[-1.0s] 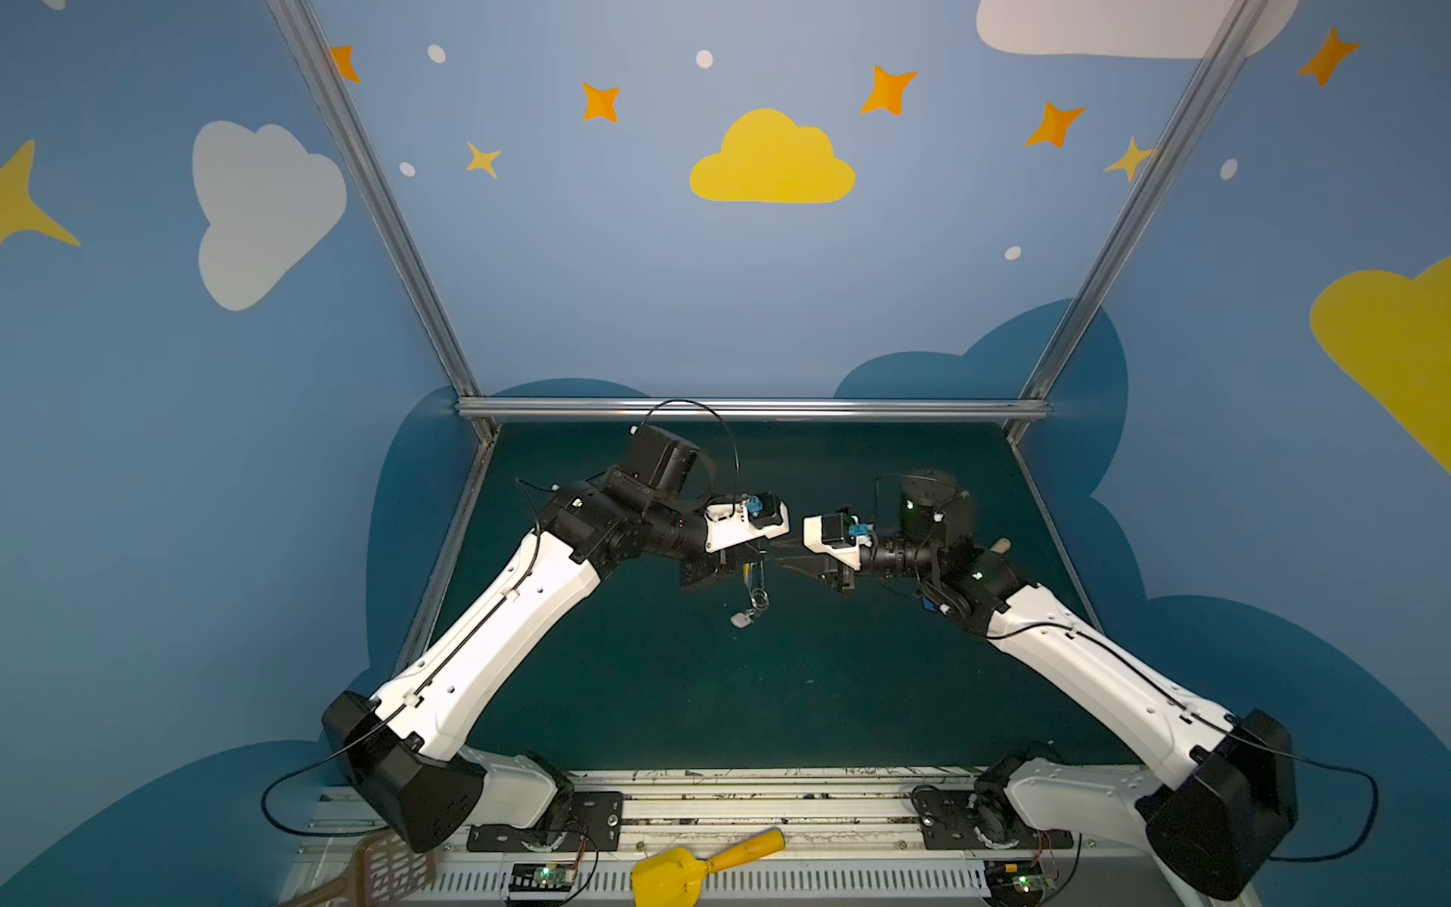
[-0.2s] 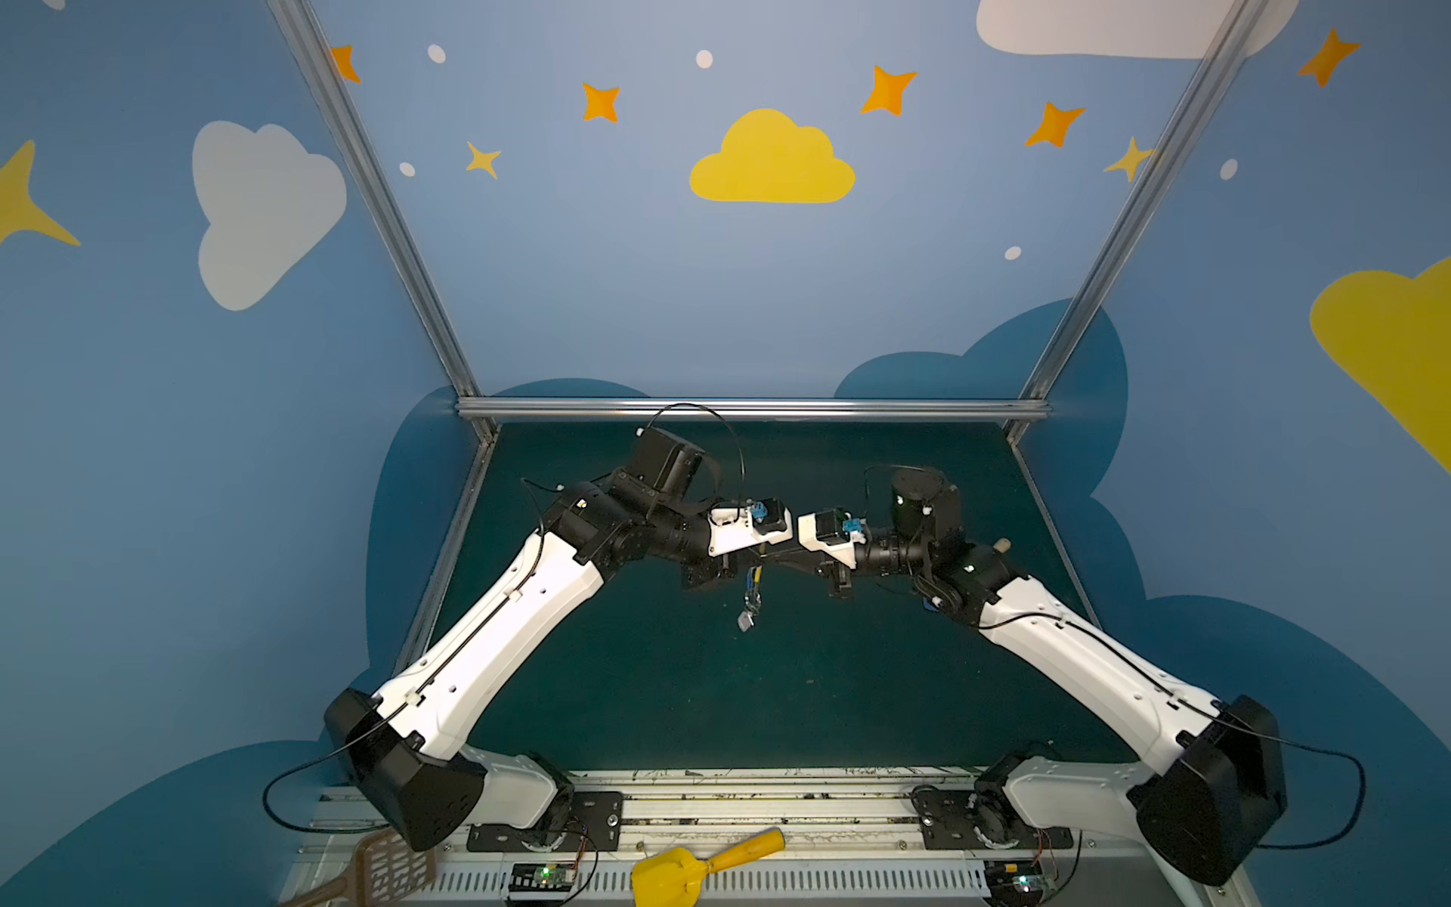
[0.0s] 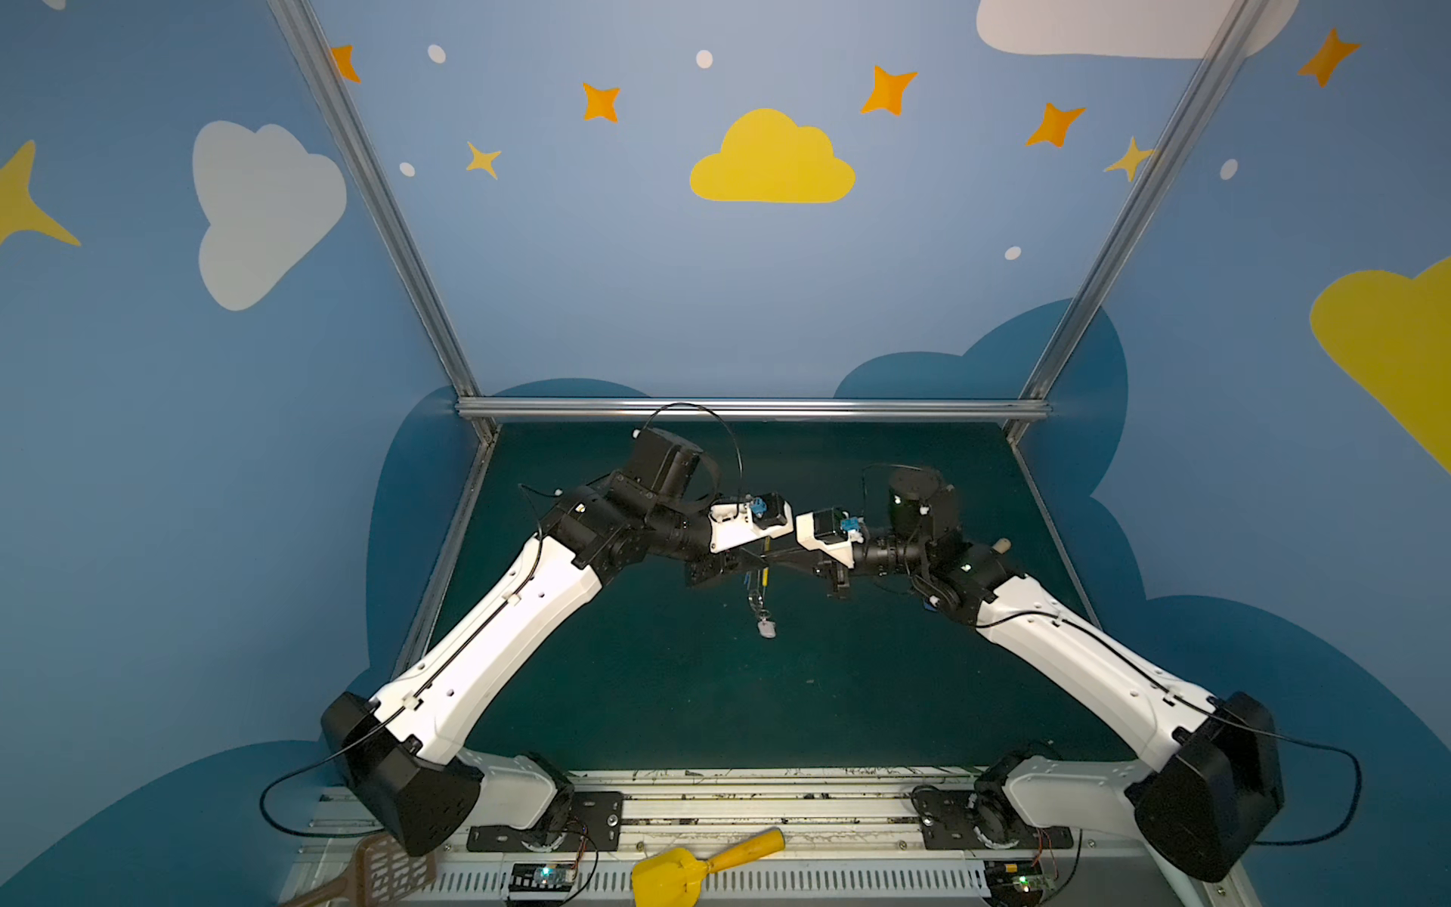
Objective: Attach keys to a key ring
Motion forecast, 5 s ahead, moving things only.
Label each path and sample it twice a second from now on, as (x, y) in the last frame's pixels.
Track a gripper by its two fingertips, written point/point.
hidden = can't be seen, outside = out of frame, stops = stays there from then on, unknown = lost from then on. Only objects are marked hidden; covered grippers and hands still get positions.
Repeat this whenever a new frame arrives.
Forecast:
large grey key ring with yellow grip and white tag: (759, 587) (750, 567) (750, 576) (755, 578) (754, 558) (757, 551) (767, 549) (787, 576) (798, 567) (796, 567) (784, 550)
key with blue tag: (757, 571) (748, 556) (750, 558) (746, 551) (747, 529) (748, 534) (753, 532) (757, 535) stops
left gripper: (769, 551)/(769, 558) (746, 535)/(746, 542) (748, 535)/(746, 546) (740, 539)/(742, 572) (737, 550)/(742, 568) (750, 533)/(751, 555) (758, 527)/(756, 543) (764, 533)/(762, 546) stops
right gripper: (759, 553)/(759, 560) (755, 540)/(755, 546) (755, 535)/(755, 542) (757, 529)/(757, 536) (757, 523)/(757, 530) (761, 518)/(761, 525) (760, 515)/(760, 522) (762, 522)/(762, 528) (764, 524)/(764, 531) stops

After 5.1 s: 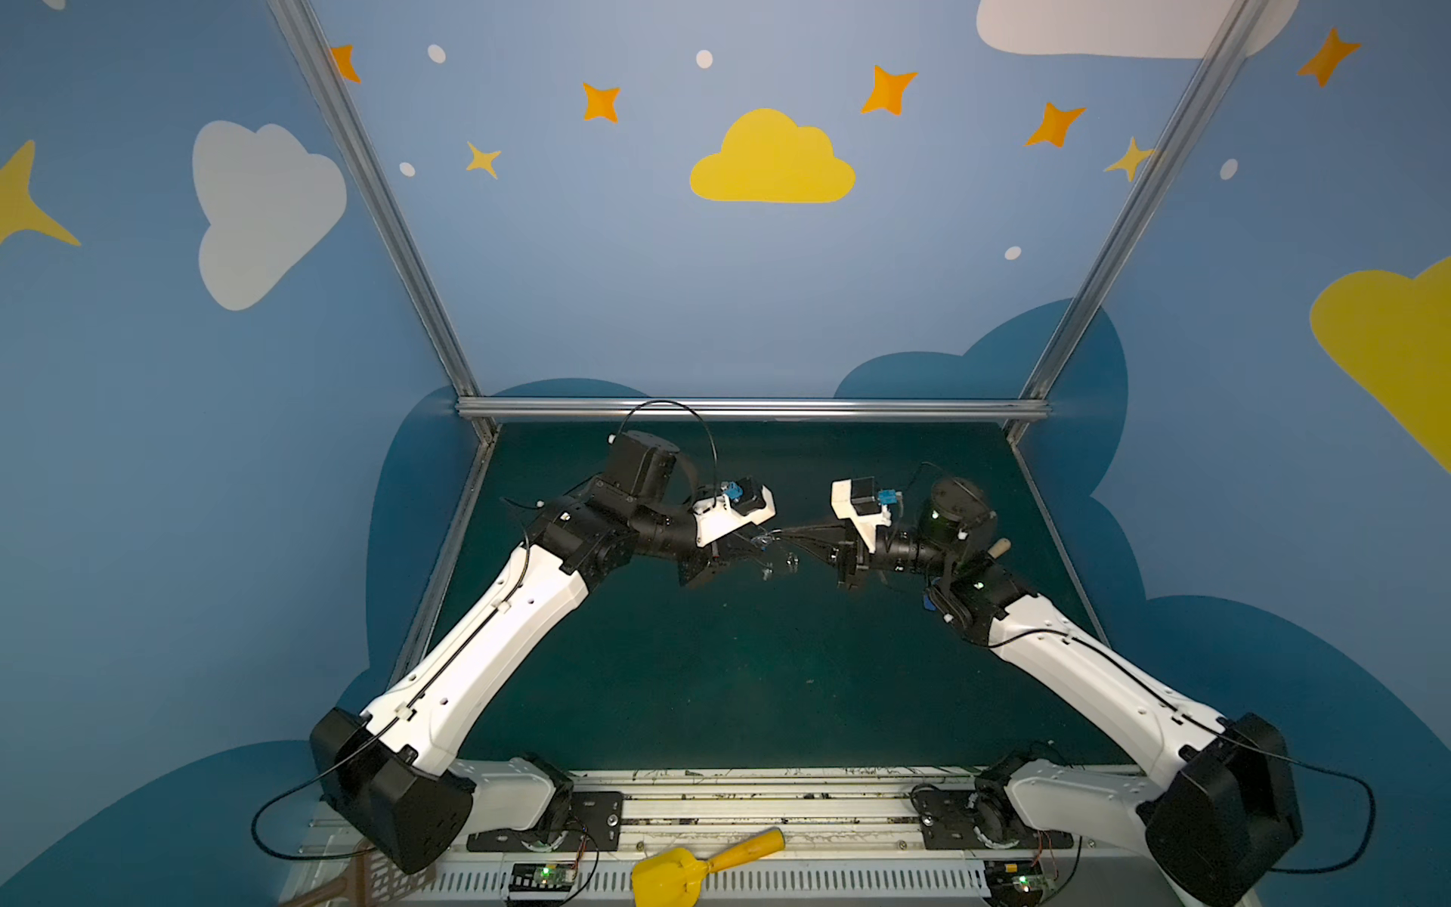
large grey key ring with yellow grip and white tag: (782, 546) (780, 567) (778, 587) (773, 585) (775, 584) (804, 581) (825, 571) (784, 577) (767, 580) stops
key with blue tag: (764, 540) (764, 541) (764, 542) (765, 543) (766, 544) hidden hidden hidden (710, 590) stops
left gripper: (766, 537)/(764, 546) (771, 537)/(769, 546) (775, 537)/(773, 546) (778, 539)/(776, 548) (786, 543)/(782, 553) (811, 549)/(804, 559) (810, 549)/(803, 559) (747, 563)/(740, 573) (716, 585)/(707, 598) (647, 574)/(644, 601) (617, 562)/(619, 593)
right gripper: (773, 531)/(773, 537) (779, 533)/(779, 540) (784, 535)/(784, 542) (786, 536)/(786, 545) (805, 539)/(805, 549) (860, 540)/(862, 555) (892, 538)/(897, 555) (881, 539)/(887, 556) (884, 536)/(888, 552) (910, 535)/(916, 558) (912, 552)/(917, 580)

